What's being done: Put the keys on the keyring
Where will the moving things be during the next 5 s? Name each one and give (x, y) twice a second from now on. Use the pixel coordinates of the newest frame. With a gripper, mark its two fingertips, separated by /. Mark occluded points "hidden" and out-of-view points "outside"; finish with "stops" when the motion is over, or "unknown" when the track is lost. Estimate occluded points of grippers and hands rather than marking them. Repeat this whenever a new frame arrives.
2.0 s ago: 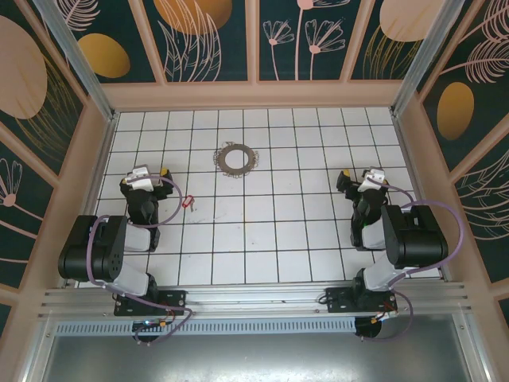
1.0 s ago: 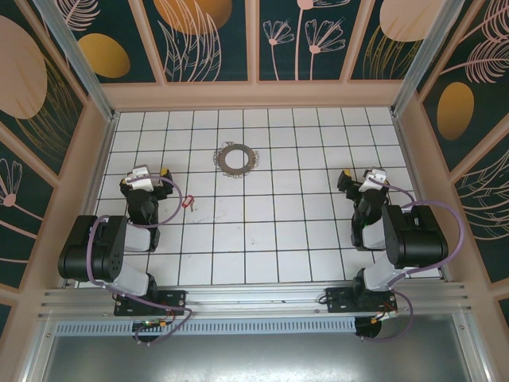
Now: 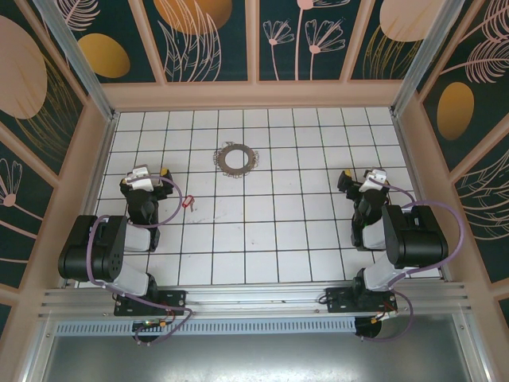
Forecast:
robot's left gripper: (133, 175)/(161, 170) (133, 175)/(161, 170) (133, 175)/(162, 170) (128, 171)/(157, 163) (164, 151)/(190, 147) (189, 156)/(215, 156) (196, 163)/(222, 163) (196, 164)/(223, 164) (186, 165)/(212, 163) (188, 164)/(212, 162) (200, 163)/(215, 161)
robot's right gripper: (350, 170)/(377, 177) (350, 170)/(377, 177) (350, 172)/(377, 178) (350, 164)/(378, 170) (319, 164)/(346, 168) (295, 177)/(321, 177) (279, 177)/(304, 175) (269, 175)/(293, 173) stops

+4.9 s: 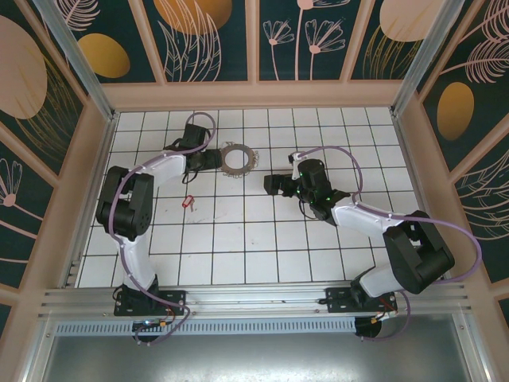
metal ring disc with keyrings: (236, 159) (236, 159) (237, 159) (239, 163) (245, 178) (250, 198) (251, 203) stops
robot's left gripper: (198, 163)/(216, 160) (206, 163)/(216, 161) (212, 163)/(218, 162) (216, 162)/(218, 162) (223, 167)/(224, 167) (233, 186)/(233, 186) (229, 185)/(238, 187) (186, 190)/(198, 189) (185, 195)/(193, 194) (189, 199)/(192, 198) (192, 199)/(193, 199)
robot's right gripper: (268, 178)/(292, 176) (268, 178)/(292, 176) (269, 178)/(293, 176) (272, 177)/(296, 174) (274, 177)/(298, 175) (275, 183)/(299, 181) (279, 183)/(303, 182) (278, 185)/(302, 183) (279, 185)/(303, 183) (280, 185)/(303, 183) (283, 181)/(307, 180)

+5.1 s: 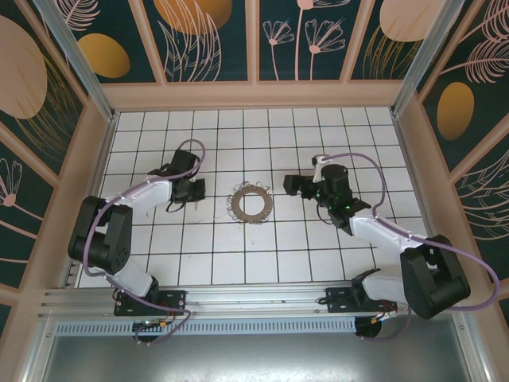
metal ring disc with keyrings: (251, 204) (251, 204) (251, 204) (251, 204) (251, 204) (251, 204) (251, 204) (251, 203) (245, 205) (236, 208) (248, 197)
key with red tag: (194, 201) (261, 199) (285, 219) stops
robot's left gripper: (198, 195)/(199, 195) (264, 198)/(264, 199) (281, 220)/(281, 220) (268, 211)/(275, 213) (226, 222)/(234, 222) (232, 218)/(238, 219) (235, 217)/(239, 217) (238, 216)/(239, 217) (237, 204)/(237, 204) (238, 186)/(238, 187) (247, 183)/(248, 184)
robot's right gripper: (288, 177)/(312, 178) (312, 171)/(336, 176) (316, 175)/(340, 180) (312, 179)/(336, 182) (290, 191)/(314, 191) (289, 188)/(312, 188) (289, 188)/(313, 188) (290, 188)/(313, 188) (287, 183)/(309, 181) (276, 187)/(288, 177) (259, 198)/(263, 183)

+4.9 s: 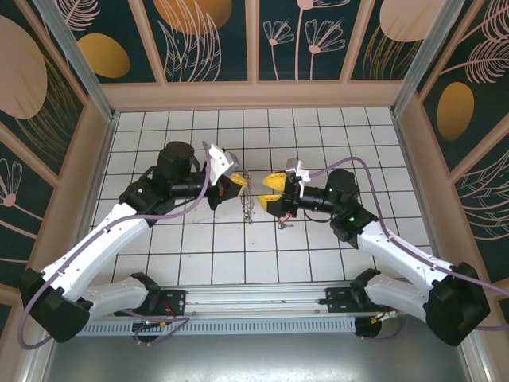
metal ring disc with keyrings: (247, 197) (251, 199) (251, 205) (247, 205) (248, 207) (252, 207) (257, 206) (258, 205) (251, 203) (252, 206) (253, 207)
robot's left gripper: (245, 183)/(246, 184) (251, 184)/(251, 184) (252, 186)/(252, 186) (252, 187)/(252, 187) (251, 185)/(252, 193) (247, 191)/(248, 199) (253, 189)/(252, 198) (254, 191)/(254, 192) (250, 187)/(250, 188) (250, 192)/(250, 193) (251, 193)/(251, 194)
robot's right gripper: (259, 197)/(264, 182) (258, 198)/(261, 183) (254, 193)/(255, 184) (253, 190)/(253, 190) (255, 193)/(255, 193) (257, 193)/(257, 193) (258, 193)/(258, 193) (259, 192)/(259, 192) (254, 189)/(258, 178) (253, 196)/(256, 188) (255, 195)/(255, 195)

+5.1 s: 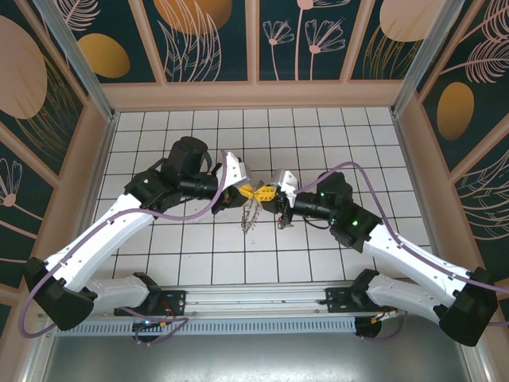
metal ring disc with keyrings: (253, 207) (252, 212) (253, 211) (255, 210) (256, 209) (258, 212) (260, 215) (259, 216) (258, 216) (257, 212) (254, 209)
robot's left gripper: (252, 191)/(253, 196) (256, 195)/(256, 198) (256, 195)/(256, 195) (253, 195)/(253, 196) (254, 195)/(255, 199) (256, 196)/(256, 200) stops
robot's right gripper: (255, 195)/(255, 195) (259, 196)/(259, 196) (260, 196)/(260, 192) (259, 194)/(259, 192) (260, 194)/(260, 194) (262, 196)/(262, 196) (263, 198)/(263, 198) (264, 198)/(264, 198) (266, 199)/(266, 199) (262, 201)/(264, 194) (258, 199)/(260, 194)

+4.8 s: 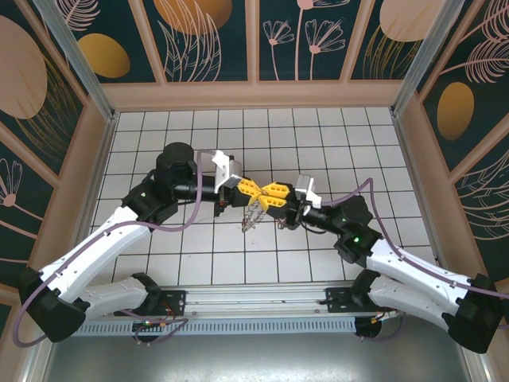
metal ring disc with keyrings: (256, 207) (252, 212) (258, 213) (257, 216) stops
robot's left gripper: (261, 193)/(261, 193) (258, 197)/(258, 198) (257, 198)/(257, 198) (258, 199)/(258, 200) (259, 201)/(258, 206) (259, 203)/(259, 204) (259, 201)/(259, 202) (258, 201)/(258, 202) (257, 200)/(257, 202) (258, 197)/(258, 203) (259, 201)/(259, 202)
robot's right gripper: (260, 196)/(262, 191) (258, 200)/(260, 195) (259, 203)/(261, 198) (261, 201)/(261, 201) (260, 206)/(260, 206) (261, 205)/(261, 205) (263, 205)/(266, 197) (263, 204)/(264, 199) (262, 204)/(262, 203) stops

